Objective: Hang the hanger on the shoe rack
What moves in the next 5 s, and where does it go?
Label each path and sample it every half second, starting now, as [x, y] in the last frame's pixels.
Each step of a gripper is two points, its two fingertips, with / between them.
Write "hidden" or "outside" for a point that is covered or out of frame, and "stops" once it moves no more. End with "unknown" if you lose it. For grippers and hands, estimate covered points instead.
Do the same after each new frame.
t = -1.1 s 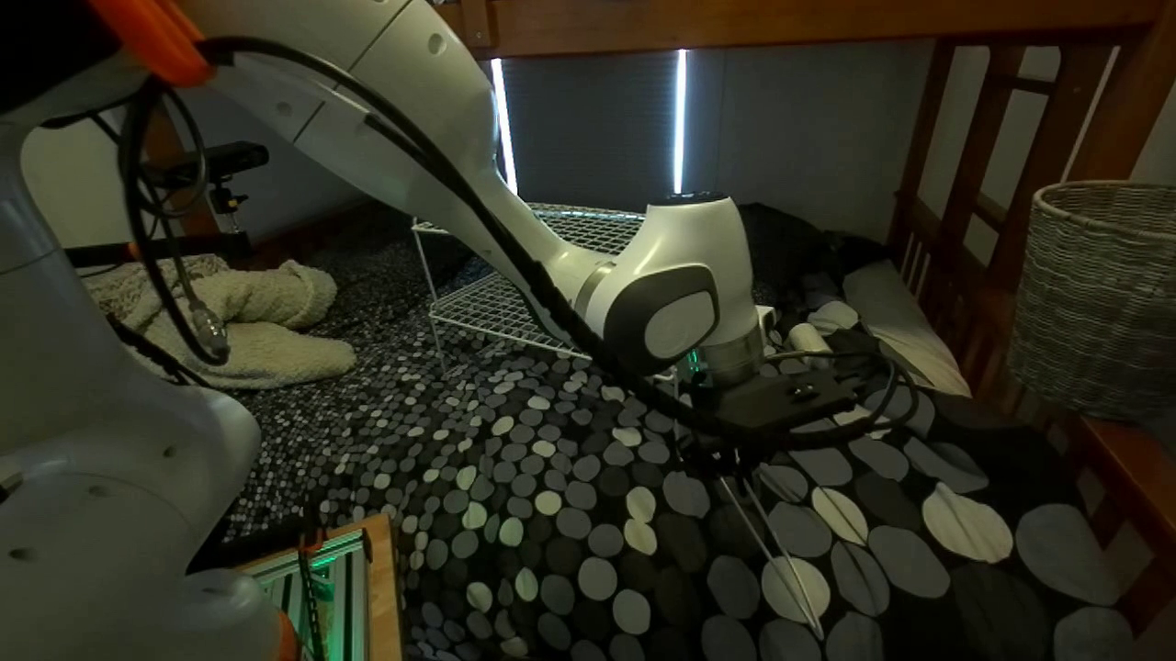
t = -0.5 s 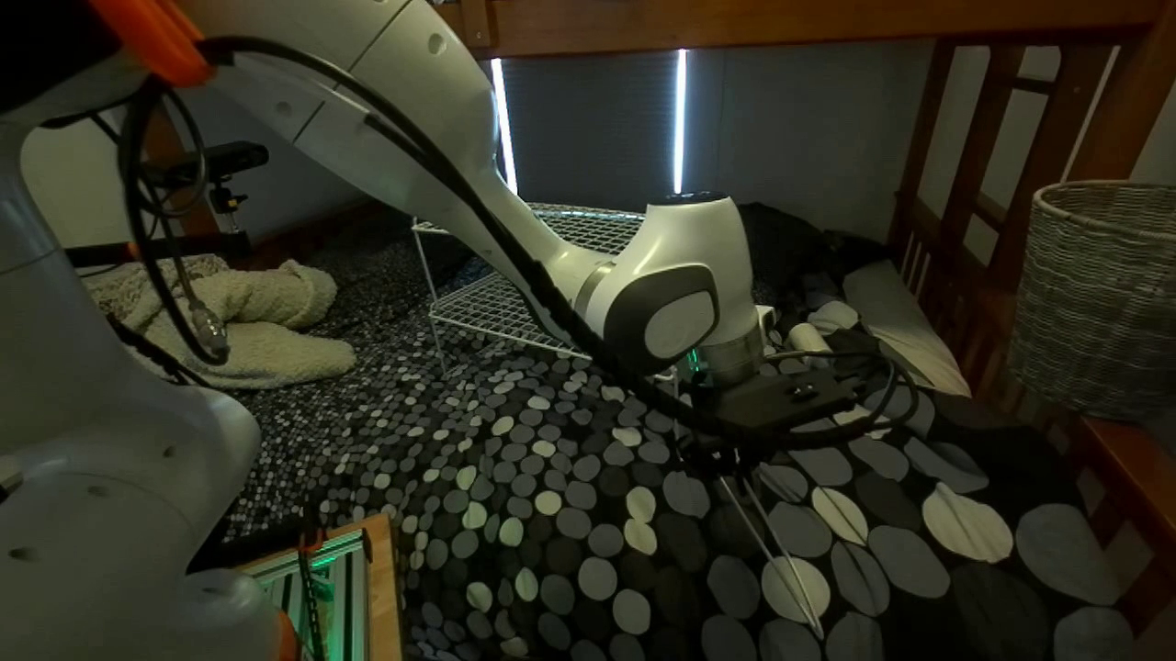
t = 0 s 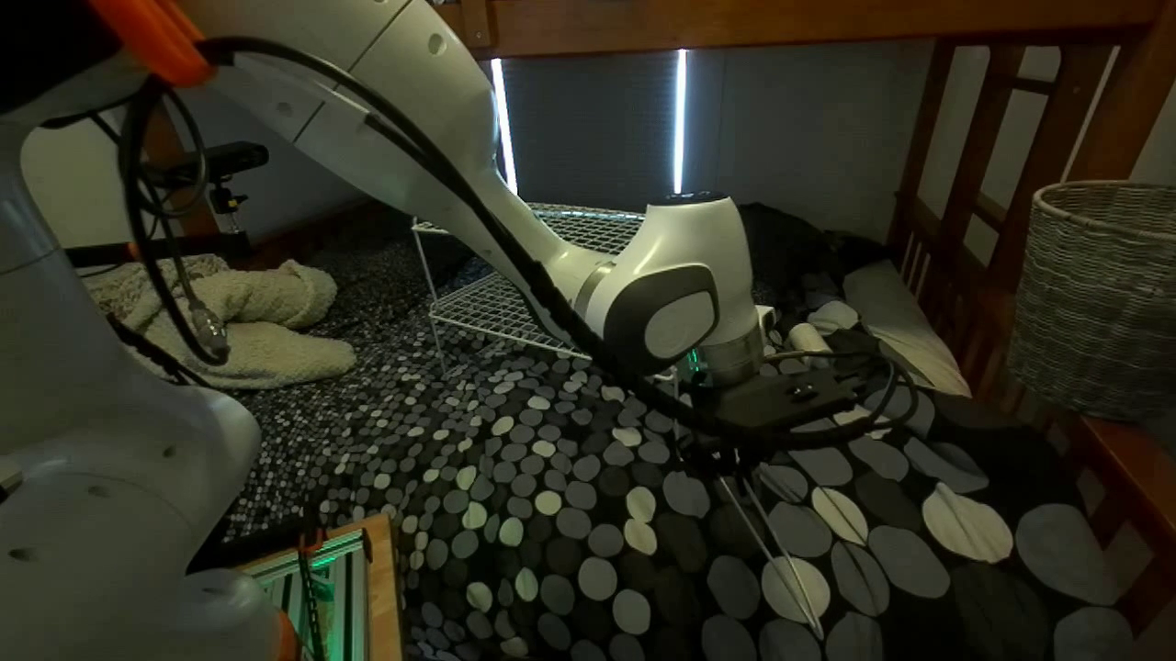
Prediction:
white plastic hanger: [750, 516] [750, 516] [752, 510] [760, 501] [772, 503] [767, 495] [723, 455] [683, 425] [678, 406] [672, 402] [649, 391]
gripper: [746, 489]/[742, 491] [746, 489]/[742, 491] [749, 485]/[745, 486] [752, 469]/[749, 471] [766, 468]/[762, 469] [750, 459]/[747, 461] [706, 422]/[703, 424] [676, 393]/[673, 394] [677, 375]/[673, 375] [677, 373]/[673, 373] [653, 362]/[650, 362]

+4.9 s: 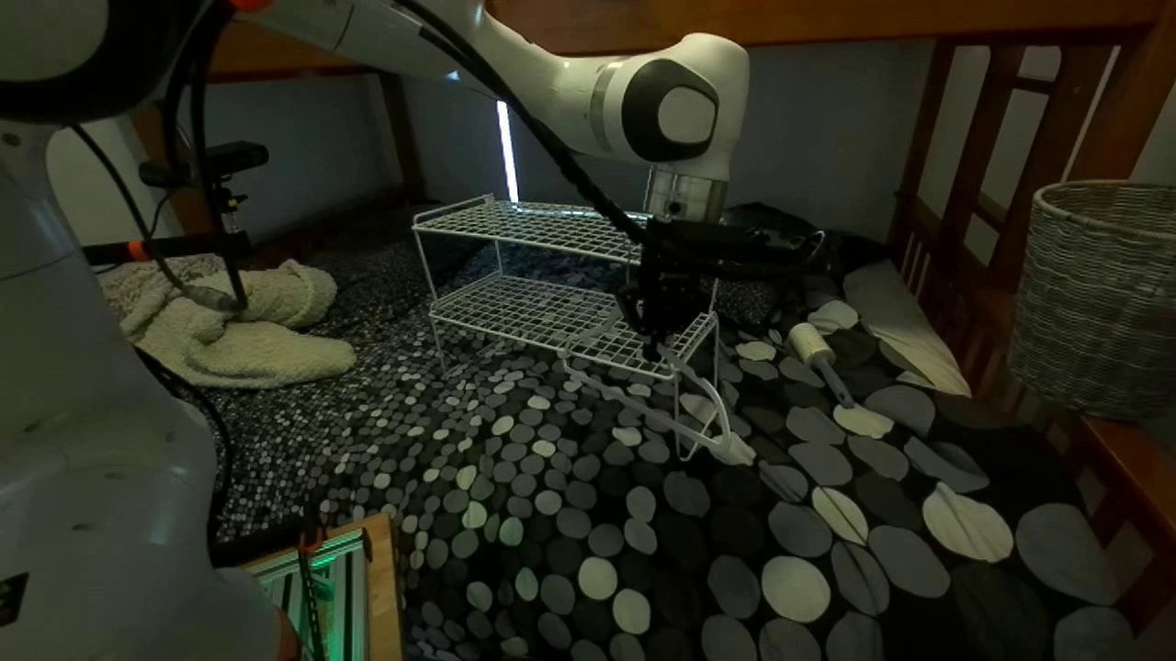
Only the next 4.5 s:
gripper: [654, 362]/[651, 362] [650, 362]/[647, 362] [649, 358]/[646, 358] [645, 360]/[642, 360] [644, 363]/[634, 362] [668, 341]/[625, 335] [690, 281]/[625, 276] [693, 207]/[621, 209] [676, 177]/[601, 182] [666, 176]/[592, 180]

